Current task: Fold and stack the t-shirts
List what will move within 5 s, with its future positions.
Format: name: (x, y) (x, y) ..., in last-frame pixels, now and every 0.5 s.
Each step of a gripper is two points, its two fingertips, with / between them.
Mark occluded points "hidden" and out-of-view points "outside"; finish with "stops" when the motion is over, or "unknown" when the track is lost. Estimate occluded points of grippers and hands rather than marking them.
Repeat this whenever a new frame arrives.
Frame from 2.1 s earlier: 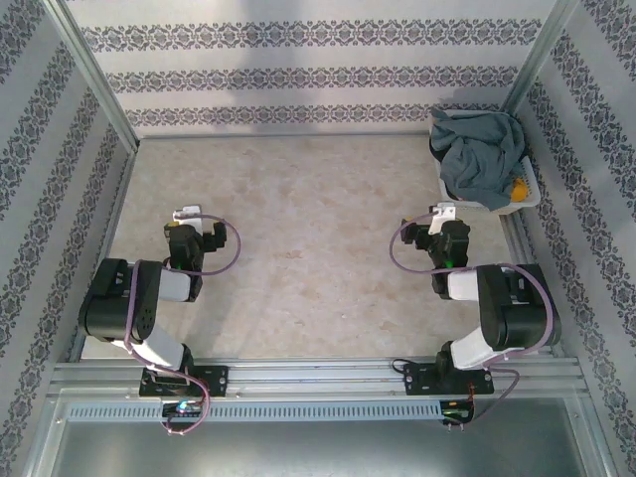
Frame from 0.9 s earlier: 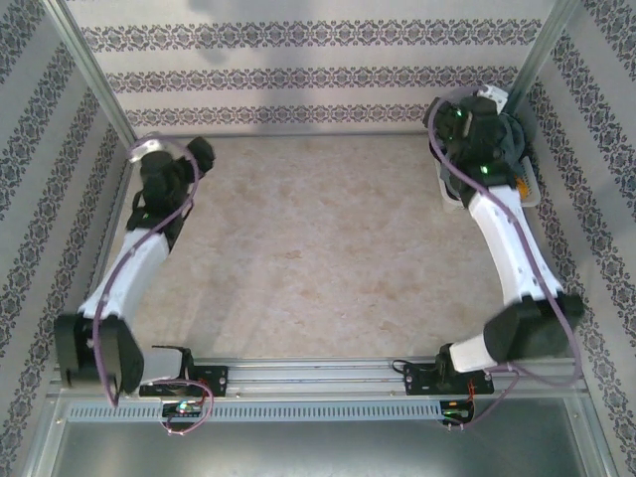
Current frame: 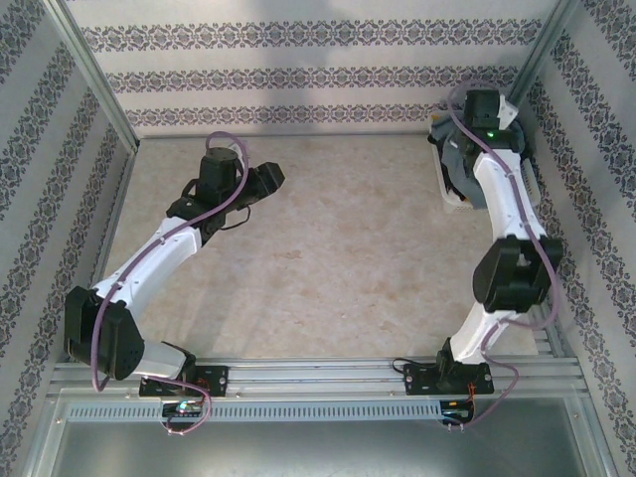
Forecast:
grey-blue t-shirt: (478, 156) (442, 148) (405, 139) (529, 87) (511, 130) (503, 158) (484, 181) (482, 185) (482, 186) (481, 186) (473, 157)
black t-shirt: (470, 165) (413, 155) (356, 145) (466, 99) (470, 148) (473, 170) (471, 189) (471, 189) (471, 189) (472, 187) (475, 184)
robot's left gripper: (268, 179)/(282, 172) (250, 188)/(265, 180) (236, 200)/(251, 192) (241, 206)/(255, 197) (246, 208)/(259, 200) (253, 211)/(266, 203) (257, 210)/(270, 202) (262, 226)/(274, 218) (263, 224)/(275, 216) (268, 218)/(280, 210) (274, 210)/(285, 202)
robot's right gripper: (477, 138)/(477, 139) (421, 63)/(422, 63) (436, 48)/(437, 48) outside (570, 9)/(571, 9) (541, 41)/(546, 45) (482, 135)/(503, 154) (462, 173)/(478, 195) (455, 187)/(463, 196) (463, 177)/(463, 177) (503, 61)/(504, 62)

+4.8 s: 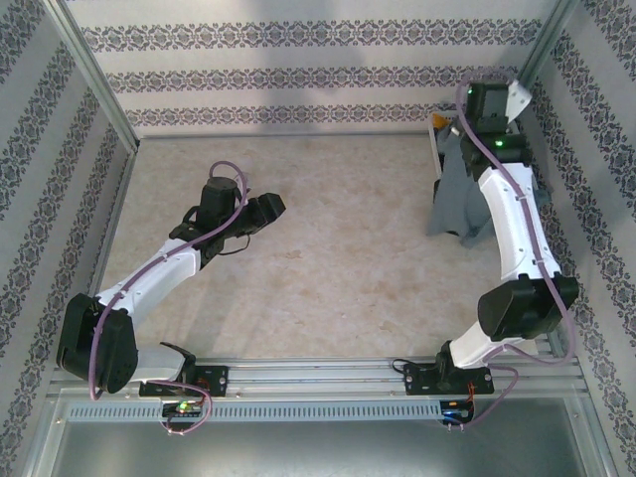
grey-blue t-shirt: (480, 186) (463, 114) (352, 182) (275, 241) (286, 237) (296, 232) (300, 229) stops
robot's left gripper: (274, 211)/(285, 204) (269, 206)/(280, 199) (227, 214)/(241, 205) (193, 242)/(211, 227) (186, 254)/(197, 235) (173, 241)/(182, 221) (181, 251)/(188, 234) (191, 255)/(198, 239) (192, 251)/(199, 235) (187, 254)/(194, 238) (204, 275)/(213, 262)
robot's right gripper: (482, 119)/(482, 119) outside (265, 64)/(265, 64) (287, 223)/(304, 223) (277, 295)/(289, 286) (369, 242)/(376, 241) (343, 230)/(357, 228) (370, 318)/(389, 317) (369, 321)/(377, 321) (414, 276)/(414, 276) (411, 279)/(411, 279)

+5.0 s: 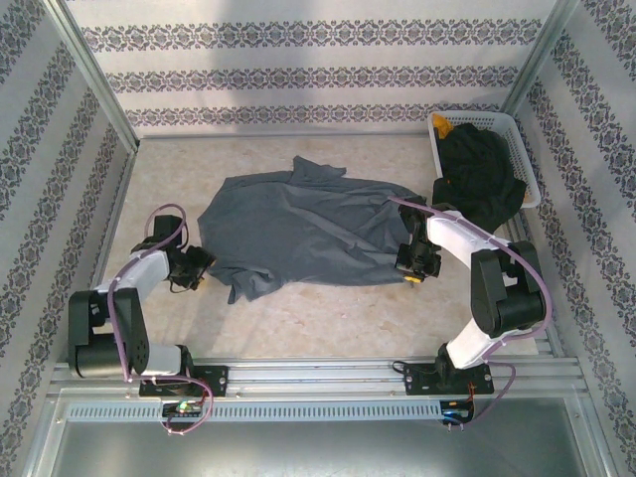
grey-blue t-shirt: (303, 229) (303, 229) (288, 207) (268, 191) (284, 198) (282, 178) (250, 116) (270, 204) (279, 214) (288, 225) (295, 234)
robot's left gripper: (204, 275)/(212, 262) (209, 269)/(210, 268) (189, 202)/(189, 202) (107, 176)/(107, 176) (154, 157)/(154, 157) (137, 77)/(137, 77) (108, 132)/(108, 130) (173, 260)/(177, 242) (200, 266)/(205, 253) (207, 254)/(211, 242) (209, 252)/(215, 239)
robot's right gripper: (411, 279)/(411, 279) (408, 278)/(408, 278) (392, 197)/(392, 197) (442, 154)/(442, 154) (394, 138)/(395, 138) (397, 48)/(397, 48) (420, 111)/(421, 111) (396, 229)/(415, 241) (377, 234)/(389, 239) (370, 239)/(381, 244) (391, 262)/(402, 271)

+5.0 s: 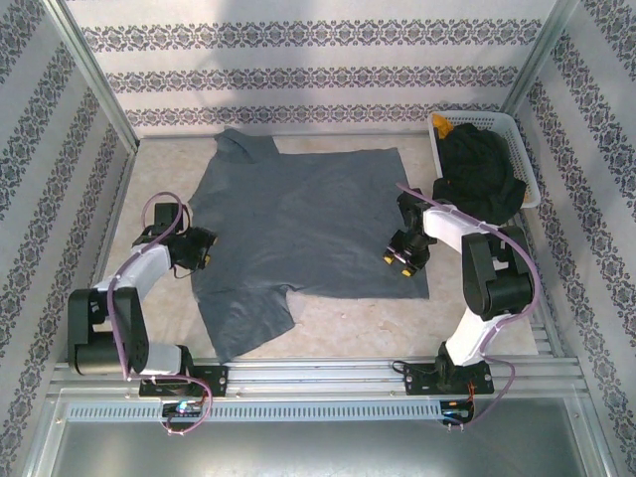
grey-blue t-shirt: (295, 234) (295, 234) (295, 234) (295, 233) (294, 233) (294, 232) (297, 225) (302, 209) (299, 205) stops
robot's left gripper: (209, 253)/(215, 239) (211, 322)/(223, 306) (215, 353)/(227, 338) (221, 329)/(222, 329) (208, 318)/(209, 318) (207, 318)/(207, 317) (222, 264)/(222, 263) (218, 224)/(218, 224) (206, 207)/(206, 207) (210, 193)/(210, 193) (203, 200)/(211, 186)
robot's right gripper: (390, 262)/(402, 271) (390, 246)/(406, 255) (391, 274)/(409, 283) (402, 288)/(417, 299) (420, 290)/(429, 302) (420, 292)/(420, 292) (422, 266)/(422, 267) (416, 236)/(416, 236) (411, 220)/(412, 220) (410, 214)/(410, 214) (408, 201)/(420, 212)

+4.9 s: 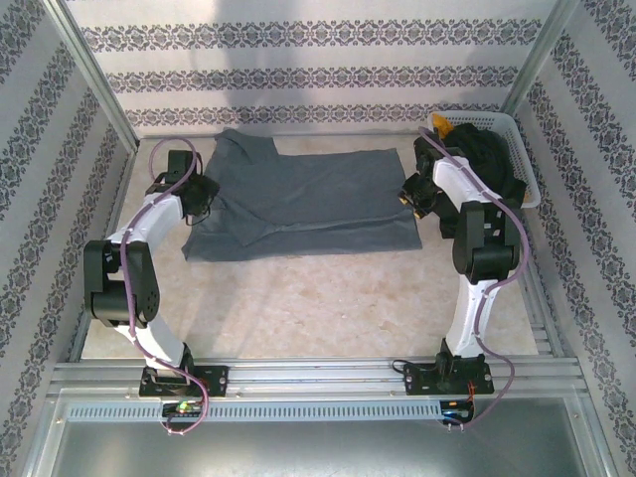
grey-blue t-shirt: (299, 202) (299, 202) (299, 202) (299, 203) (297, 220) (294, 249) stops
robot's left gripper: (208, 198)/(213, 188) (195, 245)/(204, 231) (193, 269)/(200, 255) (194, 263)/(194, 263) (180, 271)/(180, 271) (170, 310)/(172, 301) (216, 292)/(223, 276) (236, 297)/(242, 282) (240, 289)/(241, 286) (249, 261)/(249, 260) (267, 238)/(267, 238)
robot's right gripper: (407, 203)/(417, 212) (408, 227)/(421, 238) (410, 237)/(424, 249) (413, 243)/(413, 243) (414, 271)/(414, 272) (417, 302)/(423, 306) (361, 263)/(375, 271) (334, 251)/(347, 259) (333, 251)/(345, 258) (341, 246)/(352, 253) (345, 245)/(355, 253)

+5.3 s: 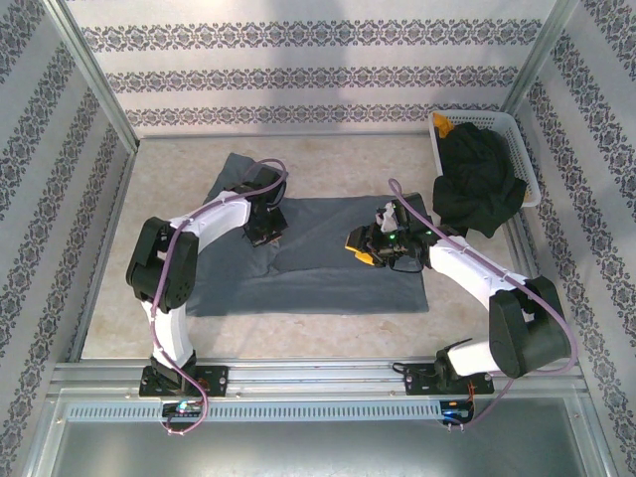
grey-blue t-shirt: (296, 251) (296, 251) (295, 251) (265, 264) stops
robot's left gripper: (277, 236)/(277, 236) (261, 236)/(277, 229) (224, 267)/(233, 257) (190, 278)/(198, 265) (187, 201)/(194, 192) (191, 170)/(199, 161) (208, 161)/(217, 151) (212, 169)/(212, 169) (216, 174)/(216, 174) (216, 164)/(216, 164) (210, 166)/(210, 165)
robot's right gripper: (346, 245)/(355, 254) (350, 249)/(359, 257) (363, 280)/(373, 287) (338, 295)/(349, 302) (348, 215)/(359, 223) (351, 205)/(362, 213) (354, 207)/(365, 215) (350, 187)/(360, 195) (377, 200)/(388, 209) (377, 206)/(385, 211) (381, 209)/(381, 209)

